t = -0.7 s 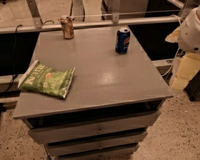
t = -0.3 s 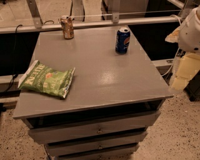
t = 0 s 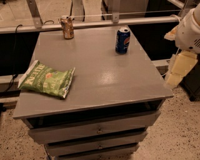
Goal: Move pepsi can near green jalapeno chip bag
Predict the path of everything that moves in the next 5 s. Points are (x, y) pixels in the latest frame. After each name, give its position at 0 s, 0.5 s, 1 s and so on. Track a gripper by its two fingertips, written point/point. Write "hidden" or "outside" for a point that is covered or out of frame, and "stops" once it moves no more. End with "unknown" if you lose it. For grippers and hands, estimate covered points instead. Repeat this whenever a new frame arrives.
blue pepsi can: (123, 41) (123, 41) (123, 41) (123, 41) (123, 41) (123, 40) (122, 39) (123, 34) (122, 31) (114, 34) (100, 41)
robot gripper: (167, 87)/(165, 37) (154, 71)/(160, 32) (140, 60)/(150, 29) (127, 52)/(140, 26) (120, 48)/(133, 26) (116, 45)/(127, 28) (116, 40)/(124, 28) (117, 33)/(123, 22) (116, 31)/(122, 20) (109, 34)/(114, 22) (94, 40)/(100, 28)

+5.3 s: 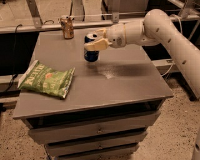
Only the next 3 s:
blue pepsi can: (92, 47) (84, 53) (80, 58) (79, 60) stops
robot gripper: (85, 47)/(92, 34) (78, 53)/(84, 40) (73, 58)/(79, 44) (72, 61)/(78, 46) (75, 66)/(77, 43) (87, 61)/(92, 32) (107, 46)/(114, 13)

